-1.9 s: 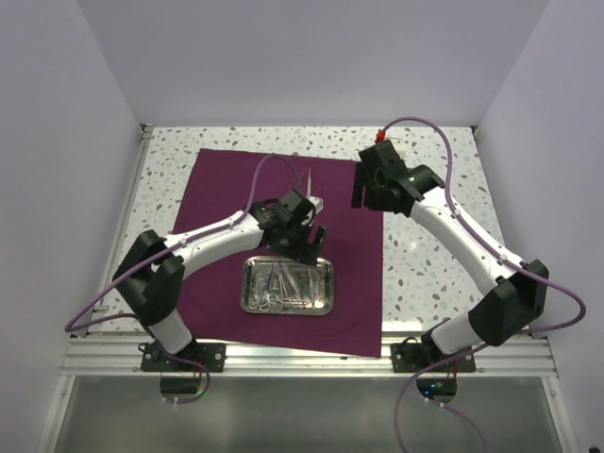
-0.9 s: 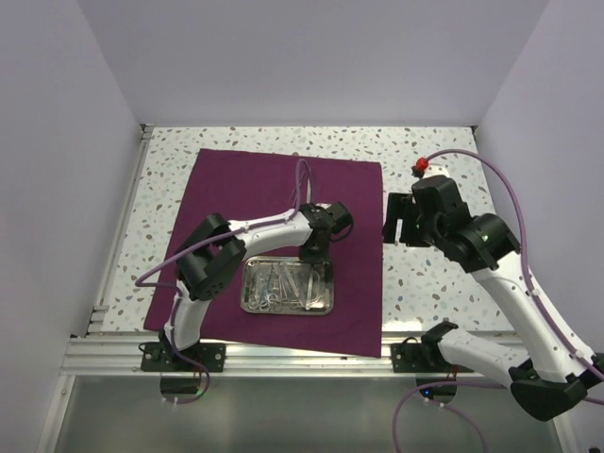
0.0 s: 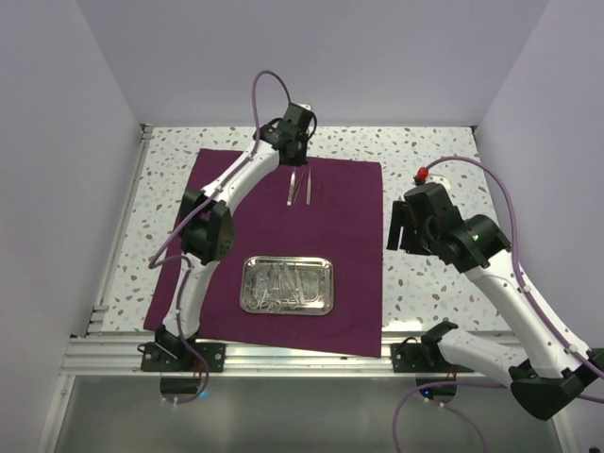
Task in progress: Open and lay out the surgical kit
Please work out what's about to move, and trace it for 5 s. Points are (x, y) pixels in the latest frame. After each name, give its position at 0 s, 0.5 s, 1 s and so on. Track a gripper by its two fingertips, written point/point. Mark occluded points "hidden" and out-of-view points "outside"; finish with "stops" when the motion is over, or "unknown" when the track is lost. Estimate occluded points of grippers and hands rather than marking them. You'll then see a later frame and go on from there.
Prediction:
flat steel tweezers: (292, 186) (306, 190) (313, 193) stops
steel surgical scissors: (269, 290) (269, 290) (269, 290) (269, 290) (269, 290) (269, 290) (267, 291) (265, 289) (265, 277) (255, 235) (249, 193)
robot's left gripper: (297, 163)/(297, 163) (307, 166)/(314, 167) (294, 185)/(312, 187) (286, 265)/(303, 268) (267, 269)/(284, 270) (255, 281)/(272, 282) (256, 282)/(270, 282) (267, 276)/(267, 276) (269, 260)/(270, 260) (257, 213)/(258, 213) (252, 181)/(252, 181)
robot's right gripper: (391, 239)/(418, 242) (393, 241)/(419, 244) (394, 247)/(423, 249) (391, 253)/(420, 254) (388, 262)/(416, 262) (388, 264)/(415, 265) (387, 265)/(414, 265) (387, 265)/(413, 265) (386, 263)/(412, 263) (386, 263)/(413, 263) (391, 267)/(428, 268)

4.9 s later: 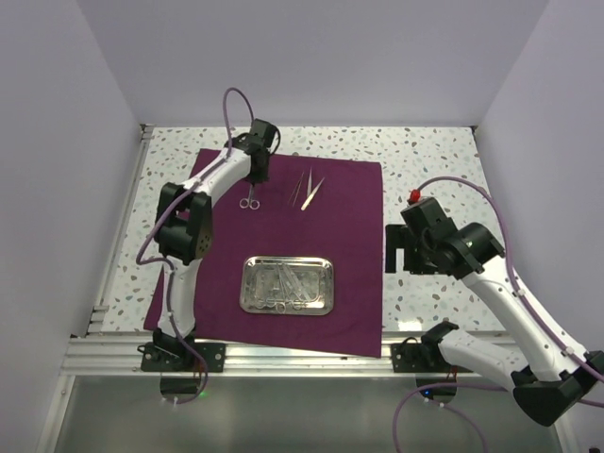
steel surgical scissors: (263, 290) (263, 290) (263, 290) (263, 290) (263, 290) (264, 289) (268, 285) (262, 263) (251, 204) (249, 189) (249, 186)
robot's left gripper: (254, 181)/(254, 181) (238, 171)/(255, 173) (256, 219)/(271, 222) (262, 257)/(274, 258) (259, 264)/(271, 265) (262, 262)/(270, 261) (268, 258)/(268, 258) (265, 232)/(265, 232) (247, 178)/(247, 178) (239, 161)/(257, 160) (237, 181)/(260, 181)
robot's right gripper: (389, 266)/(426, 267) (397, 273)/(435, 275) (395, 271)/(432, 272) (390, 270)/(427, 269) stops

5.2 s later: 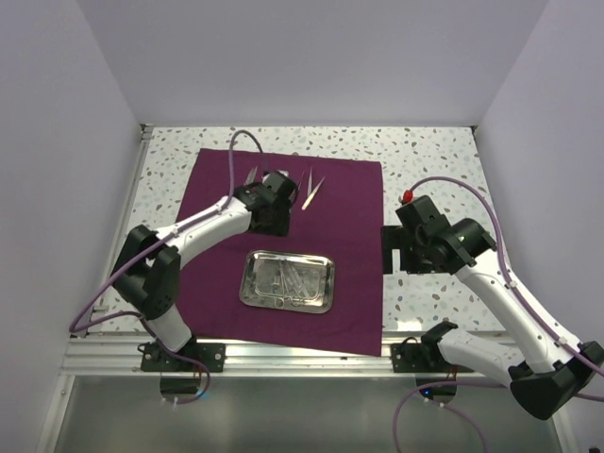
ring-handled steel clamp: (286, 285) (286, 285) (286, 285) (284, 285) (276, 283) (266, 257) (253, 207) (253, 181) stops
robot's left gripper: (262, 230)/(281, 232) (277, 262)/(293, 263) (271, 269)/(285, 270) (278, 264)/(281, 264) (276, 264)/(276, 264) (269, 231)/(269, 231) (255, 174)/(255, 174) (244, 158)/(253, 159) (237, 177)/(254, 178) (221, 214)/(239, 214) (216, 241)/(234, 241)
robot's right gripper: (386, 268)/(423, 267) (387, 270)/(423, 268) (388, 271)/(424, 269) (388, 271)/(424, 269) (386, 271)/(423, 269) (386, 271)/(422, 269) (386, 271)/(422, 270) (387, 271)/(423, 269) (343, 249)/(375, 244) (305, 261)/(332, 252) (293, 261)/(320, 252)

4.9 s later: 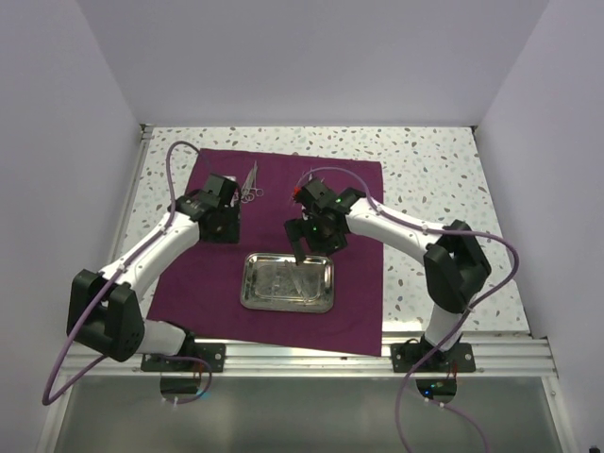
flat steel scalpel handle: (296, 279) (296, 279) (296, 279) (294, 278) (298, 269) (300, 269) (295, 270) (288, 249) (319, 204) (335, 189) (341, 189)
robot's left gripper: (215, 239)/(233, 240) (216, 242)/(233, 243) (207, 245)/(225, 245) (202, 246)/(220, 246) (207, 247)/(226, 247) (209, 247)/(229, 247) (202, 244)/(222, 244) (199, 243)/(220, 243) (196, 244)/(219, 243) (198, 244)/(220, 244) (210, 248)/(226, 248)
robot's right gripper: (298, 263)/(325, 254) (285, 257)/(300, 252) (293, 258)/(303, 254) (291, 260)/(300, 257) (292, 263)/(298, 261) (296, 262)/(296, 262) (289, 246)/(289, 246) (285, 222)/(285, 222) (327, 165)/(327, 165) (344, 170)/(344, 170) (336, 170)/(363, 173)

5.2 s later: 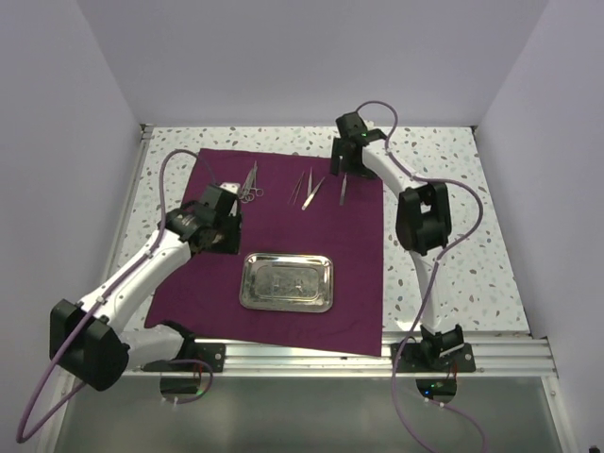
long thin steel scalpel handle: (289, 262) (289, 262) (289, 262) (293, 262) (295, 262) (295, 262) (295, 262) (295, 262) (289, 264) (275, 270) (256, 281)
robot's left gripper: (220, 247)/(237, 248) (256, 258)/(271, 261) (263, 266)/(275, 269) (267, 259)/(275, 261) (265, 261)/(271, 262) (269, 260)/(269, 260) (252, 256)/(268, 260) (250, 272)/(260, 274) (253, 283)/(262, 285) (256, 281)/(264, 283) (259, 263)/(264, 263)
robot's right gripper: (340, 174)/(367, 177) (362, 167)/(394, 174) (366, 188)/(398, 195) (368, 189)/(400, 195) (368, 189)/(400, 195) (368, 189)/(400, 195) (368, 190)/(400, 196) (367, 196)/(400, 202) stops

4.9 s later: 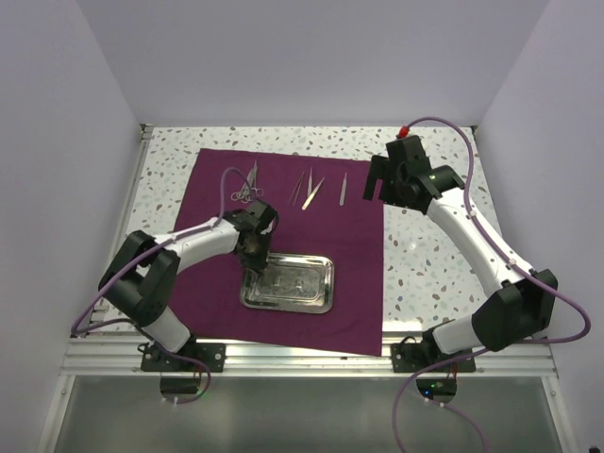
long thin steel scalpel handle: (257, 282) (255, 279) (255, 278) (252, 273) (265, 258) (289, 230) (328, 205) (347, 195) stops
robot's left gripper: (257, 270)/(263, 270) (260, 258)/(265, 258) (262, 258)/(262, 258) (259, 250)/(259, 250) (260, 252)/(260, 252) (294, 207)/(294, 207) (342, 175)/(342, 175) (347, 176)/(354, 176) (312, 182)/(322, 185) (279, 251)/(289, 257) (284, 260)/(293, 266)
robot's right gripper: (369, 195)/(401, 201) (371, 195)/(403, 202) (371, 195)/(403, 202) (372, 196)/(405, 203) (373, 199)/(406, 206) (379, 204)/(412, 212) (393, 222)/(427, 231) (405, 235)/(439, 247) (395, 229)/(429, 240) (389, 222)/(422, 233) (393, 228)/(426, 239)

